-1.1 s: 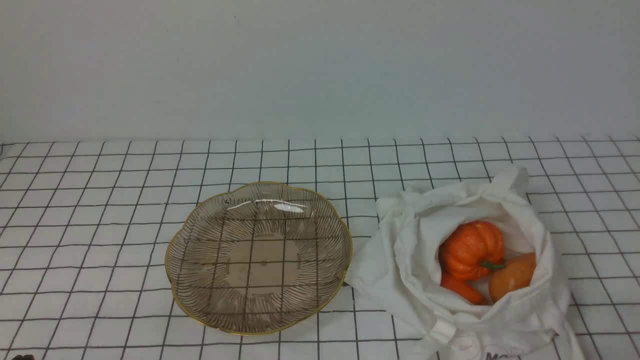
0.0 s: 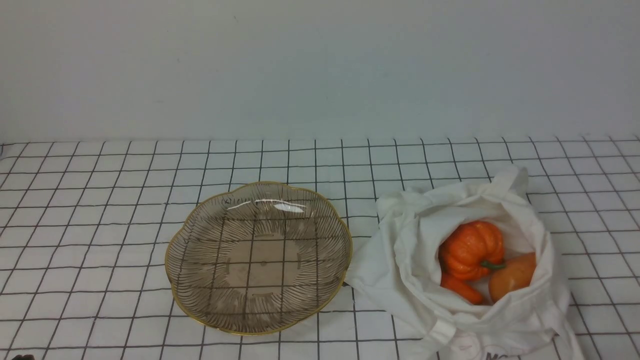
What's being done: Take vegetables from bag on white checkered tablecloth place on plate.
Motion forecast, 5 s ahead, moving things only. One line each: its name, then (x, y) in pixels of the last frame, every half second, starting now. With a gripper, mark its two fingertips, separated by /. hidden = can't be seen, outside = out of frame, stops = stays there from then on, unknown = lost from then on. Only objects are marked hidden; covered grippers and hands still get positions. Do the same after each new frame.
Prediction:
small orange pumpkin: (472, 250) (472, 250) (472, 250) (472, 250) (473, 251) (473, 253) (474, 254) (422, 246) (365, 238) (312, 245) (277, 270)
robot's right gripper: outside outside outside (548, 259)/(549, 259) (487, 229)/(501, 226) (461, 239)/(515, 237) (454, 237)/(507, 235) (463, 253)/(509, 249) (459, 204)/(508, 202) (286, 243)/(326, 224) (250, 247)/(296, 231)

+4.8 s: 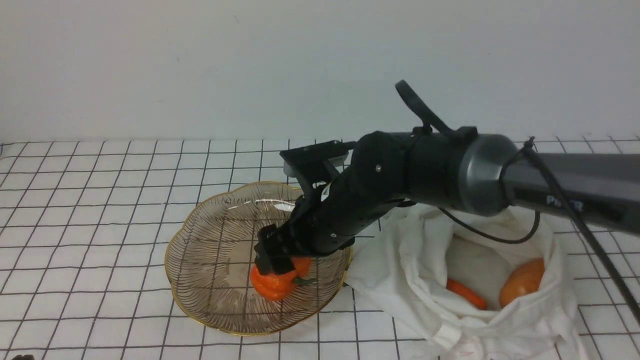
small orange pumpkin: (280, 272) (271, 265) (289, 285) stops
robot's right gripper: (265, 263)/(304, 247) (237, 216)/(285, 200) (399, 139)/(403, 136) outside outside outside outside outside outside stops

